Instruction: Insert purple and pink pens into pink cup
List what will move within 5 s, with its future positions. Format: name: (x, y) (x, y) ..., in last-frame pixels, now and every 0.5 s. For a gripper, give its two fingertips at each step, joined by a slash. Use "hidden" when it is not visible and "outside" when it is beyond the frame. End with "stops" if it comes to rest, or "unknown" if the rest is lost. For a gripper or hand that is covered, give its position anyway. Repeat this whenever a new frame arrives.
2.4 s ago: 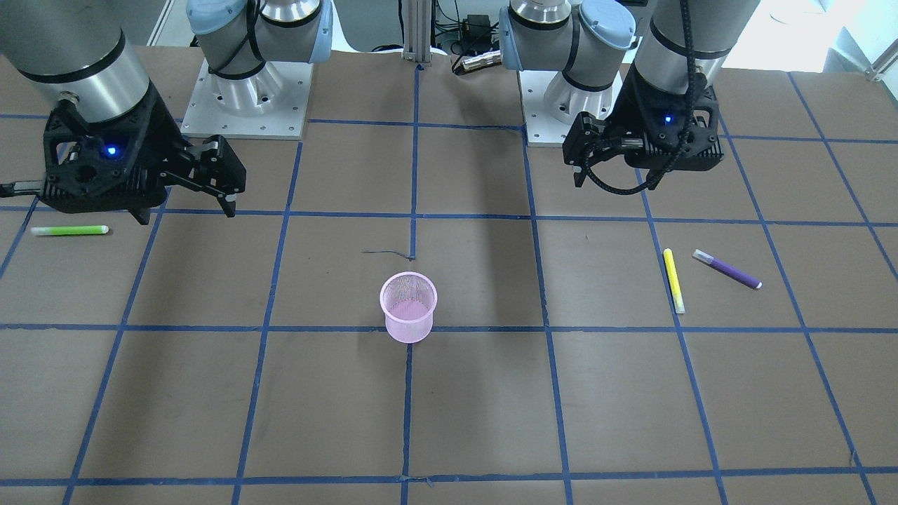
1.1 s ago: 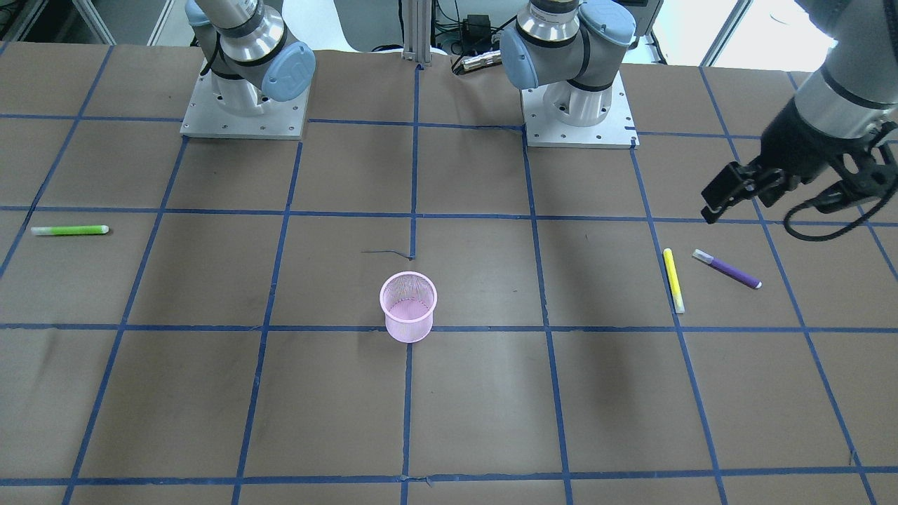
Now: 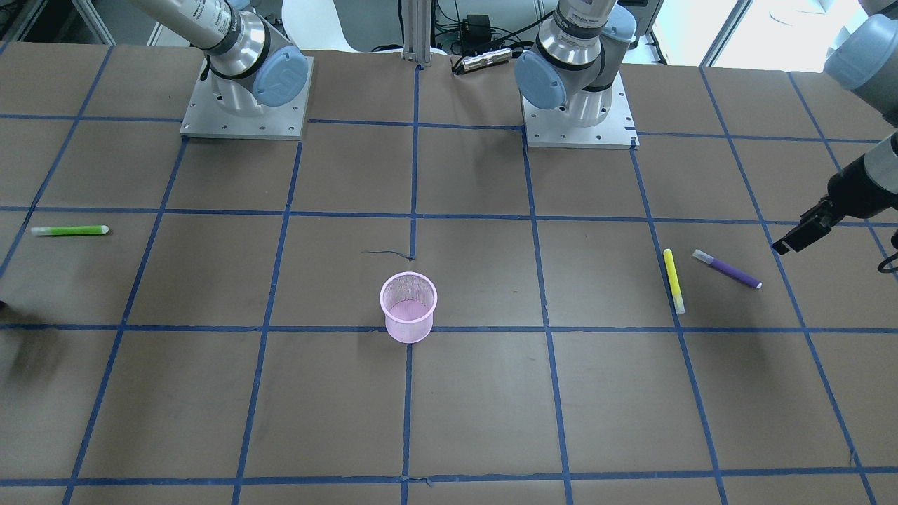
purple pen: (728, 269) (728, 269) (728, 269) (728, 269) (728, 269) (744, 263) (765, 254) (763, 254) (762, 254) (732, 266) (686, 285)
pink pen: hidden hidden hidden (83, 348) (203, 323) (315, 291) (401, 263) (410, 270) (419, 278) (419, 288) (414, 301)
robot's left gripper: (799, 226)/(774, 254) (787, 245)/(766, 274) (771, 260)/(751, 287) (761, 266)/(743, 290) (753, 272)/(742, 287) (751, 276)/(747, 281) (809, 268)/(805, 273) (818, 267)/(812, 272) (796, 270)/(789, 276) (790, 273)/(783, 279) (758, 299)/(750, 304)
robot's right gripper: outside outside outside (82, 314)/(73, 311) (259, 287)/(252, 283) (397, 250)/(391, 244) (438, 236)/(434, 229) (444, 247)/(440, 239) (452, 254)/(448, 245) (451, 266)/(444, 248) (386, 319)/(371, 277)

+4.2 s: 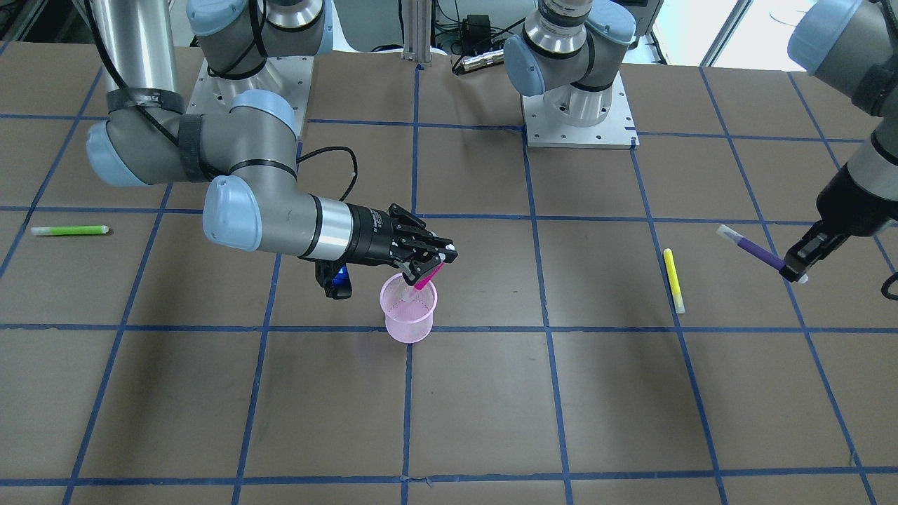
purple pen: (762, 254) (716, 273) (669, 292) (584, 296) (491, 298) (430, 299) (416, 299) (406, 300) (409, 304) (413, 308) (414, 310)
pink pen: (422, 281) (417, 293) (412, 305) stops
robot's left gripper: (792, 271)/(785, 277) (788, 276)/(781, 282) (717, 311)/(709, 316) (582, 316)/(573, 320) (488, 315)/(477, 317) (444, 316)/(433, 319) (426, 317)/(416, 320) (419, 316)/(409, 318) (424, 316)/(409, 320) (444, 306)/(391, 320) (481, 309)/(422, 321)
robot's right gripper: (453, 257)/(450, 248) (439, 282)/(427, 250) (349, 329)/(326, 292) (243, 300)/(191, 277) (193, 293)/(129, 271) (198, 273)/(125, 265) (190, 236)/(109, 237) (193, 234)/(116, 233) stops

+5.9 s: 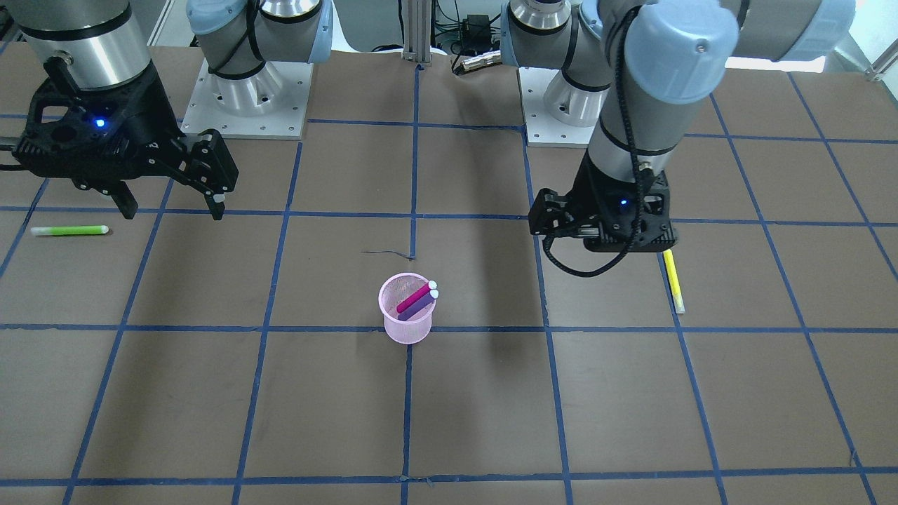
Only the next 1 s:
robot's left gripper: (613, 245)/(549, 245) (660, 205)/(597, 206) (666, 178)/(603, 179)

